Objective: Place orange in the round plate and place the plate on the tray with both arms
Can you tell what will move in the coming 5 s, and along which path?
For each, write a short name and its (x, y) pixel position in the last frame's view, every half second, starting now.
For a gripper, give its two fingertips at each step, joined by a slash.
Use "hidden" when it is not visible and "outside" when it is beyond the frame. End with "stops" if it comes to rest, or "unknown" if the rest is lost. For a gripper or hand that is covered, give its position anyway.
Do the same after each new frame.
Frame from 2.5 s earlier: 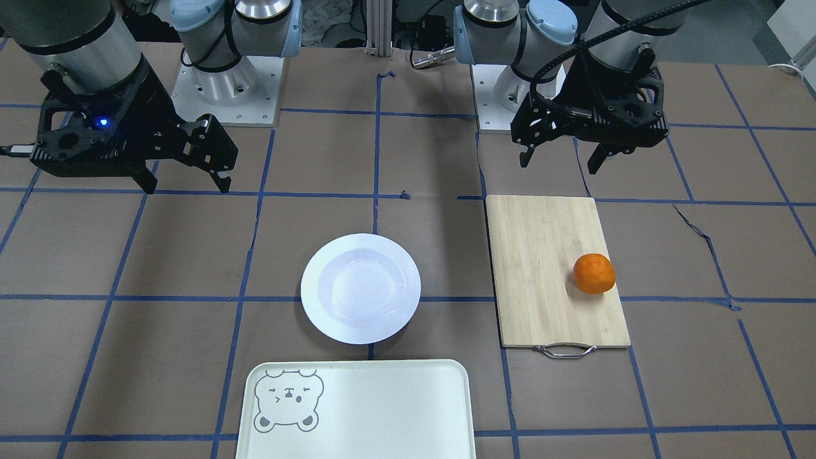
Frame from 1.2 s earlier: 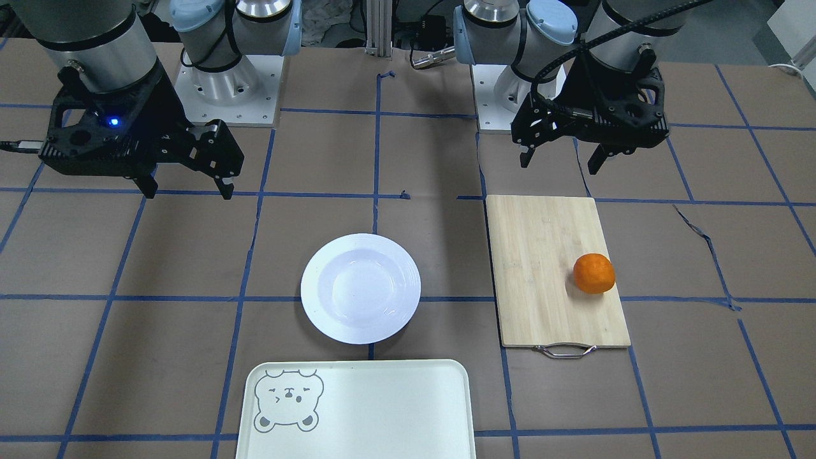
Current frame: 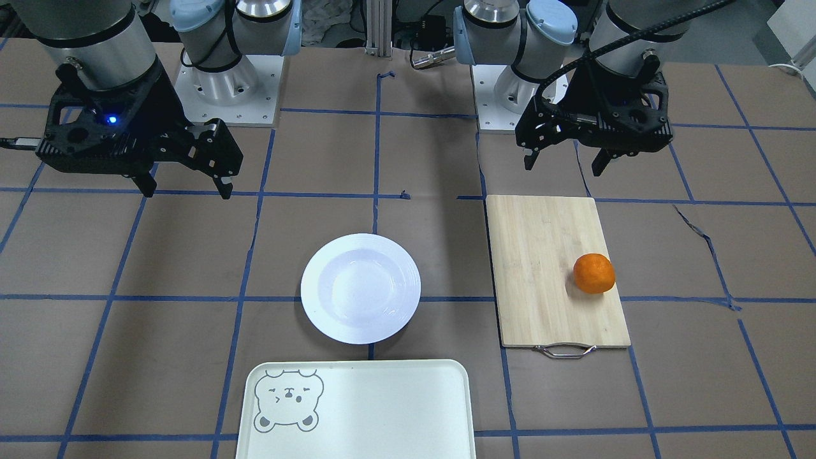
orange: (593, 273) (593, 273) (593, 273) (593, 273) (593, 273) (593, 273) (593, 273) (594, 276) (597, 284) (494, 296) (407, 298)
robot's left gripper: (592, 171)/(530, 166) (605, 191)/(547, 190) (622, 234)/(567, 235) (641, 262)/(590, 261) (618, 264)/(572, 262) (615, 270)/(570, 267) (617, 274)/(574, 271) (613, 278)/(579, 274) (597, 289)/(561, 287) (506, 291)/(470, 294) (405, 291)/(369, 296)

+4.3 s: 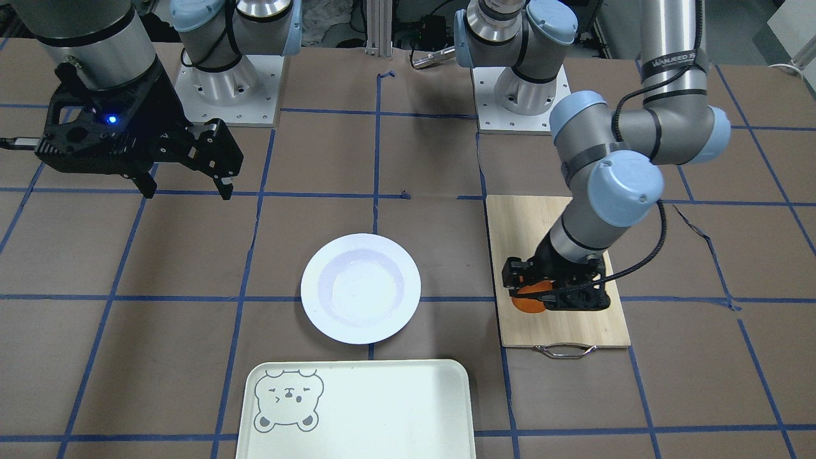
orange: (530, 295) (442, 297) (382, 289) (361, 281) stops
robot's left gripper: (548, 291)/(513, 291) (445, 291)/(409, 296) (379, 284)/(343, 288) (381, 277)/(346, 282) (408, 273)/(361, 280) (475, 232)/(417, 234) (530, 205)/(469, 202) (547, 183)/(488, 179) (560, 168)/(498, 163) (569, 176)/(504, 171) (569, 179)/(504, 174)
robot's right gripper: (227, 195)/(157, 193) (227, 195)/(157, 194) (227, 196)/(157, 195) (227, 196)/(157, 195) (227, 196)/(157, 195) (243, 206)/(180, 211) (276, 252)/(231, 260) (296, 273)/(268, 282) (311, 274)/(287, 284) (319, 270)/(295, 279) (333, 272)/(309, 281)

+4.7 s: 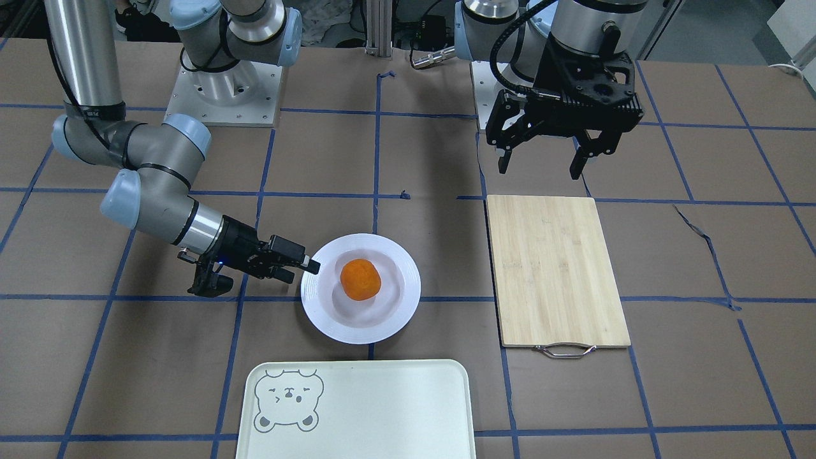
orange: (361, 279) (361, 279) (361, 279) (361, 279) (360, 287) (359, 294) (357, 304) (363, 371) (370, 428) (376, 436) (376, 440)
white round plate: (361, 288) (361, 288) (361, 288) (361, 288) (358, 296) (356, 305) (352, 315) (359, 376) (364, 428) (364, 434) (362, 438)
robot's right gripper: (323, 271)/(299, 280) (338, 272)/(313, 281) (340, 274)/(317, 281) (340, 277)/(322, 282) (333, 280)/(329, 281) (326, 287)/(323, 288) (313, 319)/(310, 320) (315, 401)/(312, 401) (326, 425)/(323, 425) (324, 434)/(314, 433) (305, 440)/(277, 435)

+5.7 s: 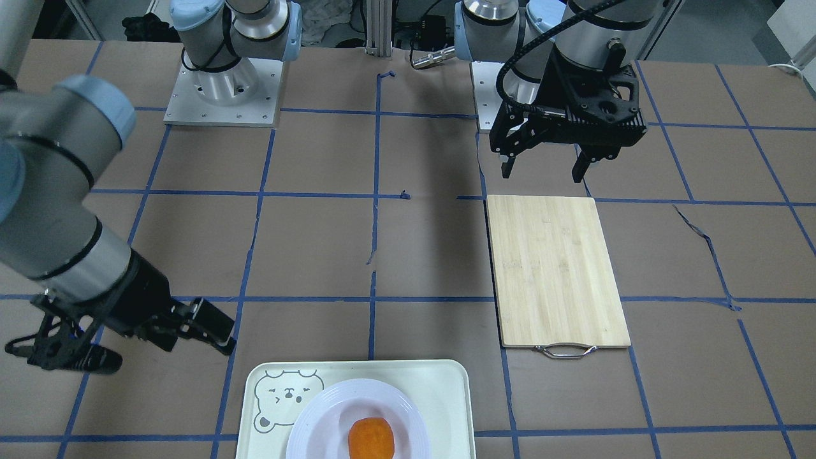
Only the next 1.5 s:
robot's right gripper: (231, 349)/(177, 346) (210, 207)/(140, 207) (207, 162)/(134, 159) (217, 161)/(143, 160)

